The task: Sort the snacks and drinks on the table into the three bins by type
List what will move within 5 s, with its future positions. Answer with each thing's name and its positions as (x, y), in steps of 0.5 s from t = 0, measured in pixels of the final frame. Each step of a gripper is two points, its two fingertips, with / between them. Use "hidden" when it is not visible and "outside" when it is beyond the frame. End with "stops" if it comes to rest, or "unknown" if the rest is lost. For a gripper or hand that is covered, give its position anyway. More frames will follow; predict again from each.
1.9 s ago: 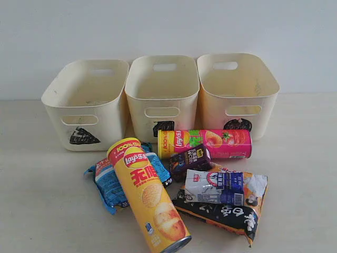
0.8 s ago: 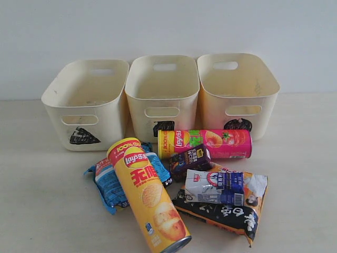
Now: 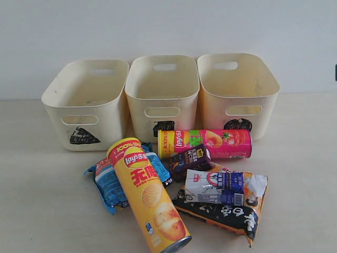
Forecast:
white and blue milk carton: (214, 188) (214, 188) (214, 188) (214, 187) (215, 180) (196, 106) (167, 40) (157, 64) (158, 98) (158, 112) (158, 112)
robot's right gripper: outside (287, 137)/(287, 137) (216, 176)/(235, 150) (202, 195)/(219, 168) (206, 192)/(217, 176) (189, 112)/(202, 97) (157, 41)/(173, 27) (148, 66)/(163, 55) (141, 67)/(166, 53) (151, 39)/(161, 34) (186, 118)/(186, 118)

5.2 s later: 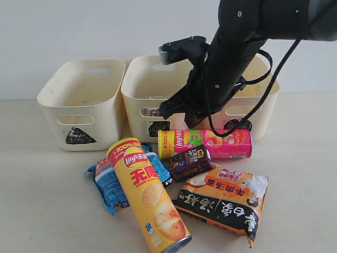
purple juice box: (191, 163) (191, 163) (191, 163) (191, 163) (191, 164) (190, 164) (188, 160) (186, 157) (183, 157) (186, 171) (186, 171)
orange and black noodle packet: (222, 201) (222, 201) (222, 201) (222, 201) (222, 201) (222, 200) (222, 194) (222, 189) (222, 187) (229, 197) (229, 197)
robot's right gripper: (189, 124)/(189, 124) (201, 131)/(212, 136) (196, 132)/(225, 146) (193, 142)/(219, 157) (181, 154)/(208, 165) (187, 154)/(204, 161) (185, 157)/(199, 163) (185, 144)/(197, 147) (181, 142)/(192, 145) (173, 144)/(197, 149) (184, 164)/(210, 159)

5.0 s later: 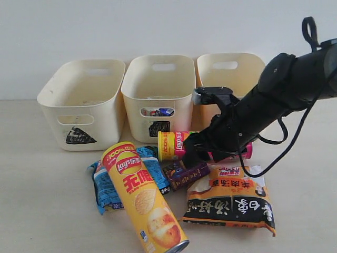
purple juice box: (186, 171) (186, 171) (179, 173) (178, 159) (176, 125) (172, 80) (168, 55) (164, 84) (160, 114) stops
orange and black noodle packet: (229, 197) (229, 197) (227, 192) (219, 174) (217, 170) stops
yellow Lay's chip can: (144, 200) (144, 200) (137, 202) stops
robot's right gripper: (184, 164)/(210, 159) (171, 159)/(203, 150) (175, 174)/(196, 168) (178, 146)/(190, 142) (180, 128)/(192, 124) (173, 48)/(187, 44) (171, 50)/(184, 46) (164, 68)/(180, 61) (161, 58)/(179, 51) (213, 122)/(213, 122) (243, 157)/(243, 157)

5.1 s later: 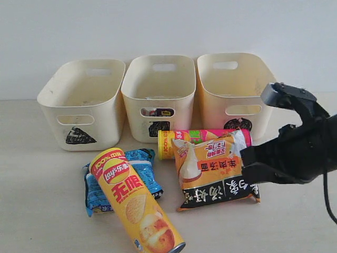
orange and black noodle packet: (216, 170) (216, 170) (216, 170) (216, 170) (216, 170) (216, 170) (216, 170) (215, 169) (211, 161) (233, 95) (253, 49)
pink Lay's chip can: (205, 144) (205, 144) (205, 144) (205, 144) (205, 144) (205, 144) (205, 144) (205, 144) (205, 145) (206, 152) (207, 158)
robot's right gripper: (244, 174)/(244, 174) (252, 156)/(252, 156) (239, 146)/(239, 146) (265, 152)/(265, 152) (262, 137)/(276, 150) (247, 149)/(263, 168) (218, 162)/(238, 173) (215, 168)/(224, 173) (214, 162)/(220, 166) (235, 105)/(240, 108) (283, 14)/(294, 19)

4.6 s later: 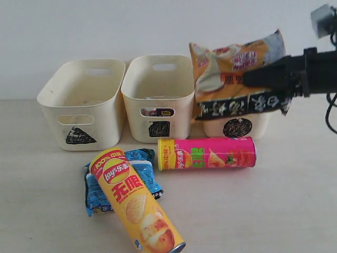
orange and black noodle packet: (239, 78) (257, 41) (258, 49) (245, 93) stops
robot's right gripper: (242, 79)/(247, 83) (289, 7)/(301, 12) (246, 47)/(258, 49) (241, 44)/(265, 47) (257, 14)/(257, 14) (301, 77)/(301, 77) outside outside outside outside outside

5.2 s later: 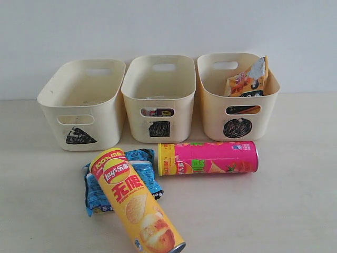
yellow Lay's chip can: (136, 203) (136, 203) (136, 203) (136, 203) (136, 203) (137, 203) (142, 203) (147, 202) (118, 155) (81, 95) (44, 35)
robot's left gripper: outside outside (20, 154)/(22, 154) (76, 205)/(102, 176) (65, 184)/(92, 150) (92, 214)/(130, 177) (123, 215)/(162, 184) (136, 217)/(165, 194) (136, 174)/(168, 167) (63, 177)/(89, 199) (27, 16)/(67, 33)

